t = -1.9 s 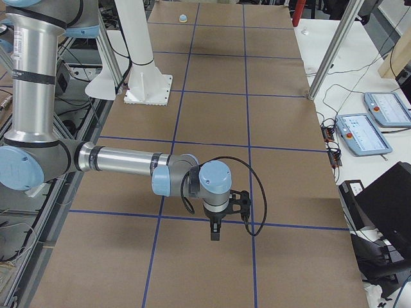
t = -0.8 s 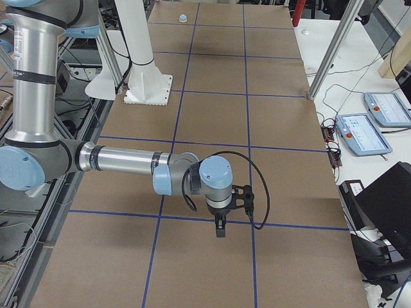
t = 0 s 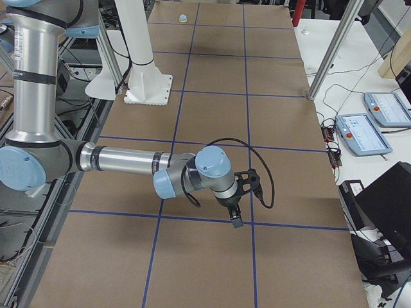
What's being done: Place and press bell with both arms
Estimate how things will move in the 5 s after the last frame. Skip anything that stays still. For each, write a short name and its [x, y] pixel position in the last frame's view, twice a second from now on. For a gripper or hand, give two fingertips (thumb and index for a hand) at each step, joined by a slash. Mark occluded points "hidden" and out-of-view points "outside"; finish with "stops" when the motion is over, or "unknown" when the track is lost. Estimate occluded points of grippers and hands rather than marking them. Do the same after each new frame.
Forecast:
human hand: outside outside outside outside outside [406, 24]/[404, 18] [404, 24]/[401, 18] [402, 24]/[397, 18] [400, 23]/[395, 19] stops
robot's left gripper: outside outside outside outside outside/[220, 2] [208, 2]/[207, 7] [201, 9]/[199, 13] [191, 10]/[188, 14] [187, 15]/[185, 19] stops
robot's right gripper: [234, 200]/[239, 223] [234, 198]/[241, 220] [236, 195]/[243, 217] [234, 196]/[241, 218] [230, 198]/[238, 221] [226, 201]/[233, 223] [223, 204]/[230, 226] [220, 210]/[227, 232] [215, 211]/[223, 233] [213, 212]/[220, 234] [210, 213]/[217, 235]

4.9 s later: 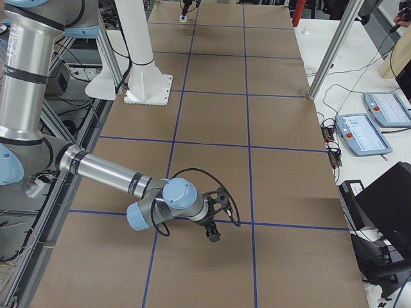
small blue and white bell: [183, 19] [183, 19] [183, 19] [183, 19] [183, 19] [183, 19] [183, 19] [182, 19] [187, 19] [193, 19] [203, 19]
robot's left gripper: [185, 15]/[182, 20] [184, 15]/[182, 21] [183, 16]/[180, 21] [183, 17]/[180, 22] [183, 18]/[180, 23] [183, 18]/[180, 23] [182, 19]/[180, 23] [182, 19]/[180, 23] [180, 17]/[177, 20] [187, 19]/[184, 22] [202, 21]/[199, 24]
robot's right gripper: [211, 213]/[218, 235] [209, 214]/[216, 236] [206, 215]/[213, 238] stops

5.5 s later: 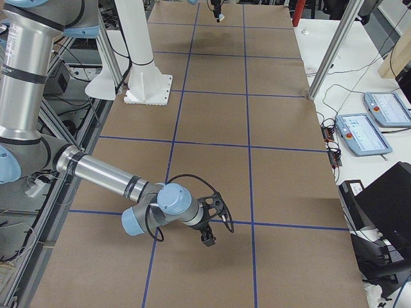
small blue and white bell: [220, 17] [233, 13] [245, 12] [255, 16] [258, 30] [253, 52] [245, 67] [235, 79] [226, 89] [225, 91] [223, 92]
robot's left gripper: [219, 20]/[217, 23] [233, 15]/[231, 19] [246, 14]/[245, 18] [255, 16]/[254, 20] [259, 31]/[257, 36] [252, 52]/[250, 57] [239, 73]/[238, 79] [227, 85]/[225, 92] [225, 88]/[223, 94] stops
robot's right gripper: [207, 216]/[214, 239] [209, 217]/[216, 239] [213, 216]/[219, 238] [214, 215]/[221, 238] [215, 215]/[221, 238] stops

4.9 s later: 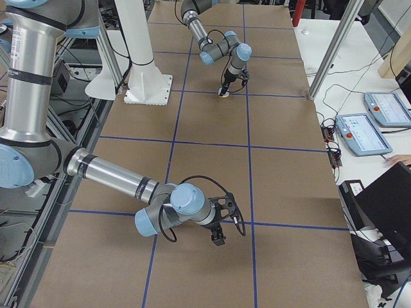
human hand: [395, 163]/[385, 160] [404, 165]/[398, 162] [405, 166]/[399, 163] [405, 166]/[399, 163] [405, 166]/[398, 163] [401, 165]/[394, 163] [397, 165]/[390, 163] stops
robot's left gripper: [223, 87]/[220, 96] [228, 83]/[225, 92] [240, 60]/[238, 68] [242, 36]/[238, 43] [243, 11]/[238, 18] outside/[234, 2] outside outside stops
robot's right gripper: [218, 214]/[224, 237] [221, 208]/[226, 232] [238, 188]/[241, 210] [256, 151]/[258, 170] [244, 112]/[244, 128] [231, 81]/[229, 95] [220, 68]/[217, 80] [214, 67]/[212, 77] [219, 70]/[219, 79] [224, 78]/[224, 83] [225, 84]/[225, 84]

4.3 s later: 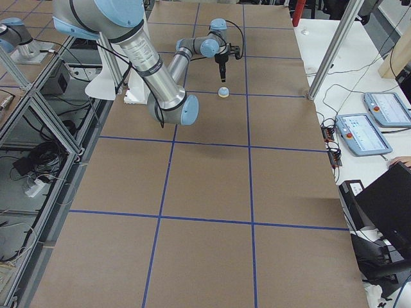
robot's right gripper: [223, 74]/[223, 82] [225, 82]/[225, 84] [226, 86]/[226, 86] [225, 86]/[225, 86] [225, 88]/[225, 88] [223, 85]/[223, 85] [224, 83]/[224, 83] [234, 84]/[234, 91] [244, 101]/[248, 112] [246, 133]/[252, 146] [234, 173]/[241, 190]

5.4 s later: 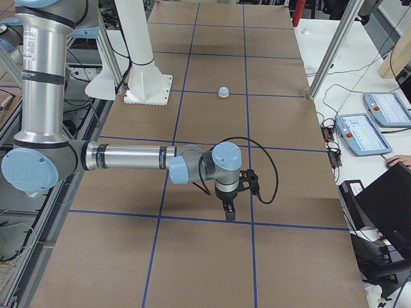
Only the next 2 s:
robot's right gripper: [223, 197]/[228, 218] [218, 203]/[220, 226] stops

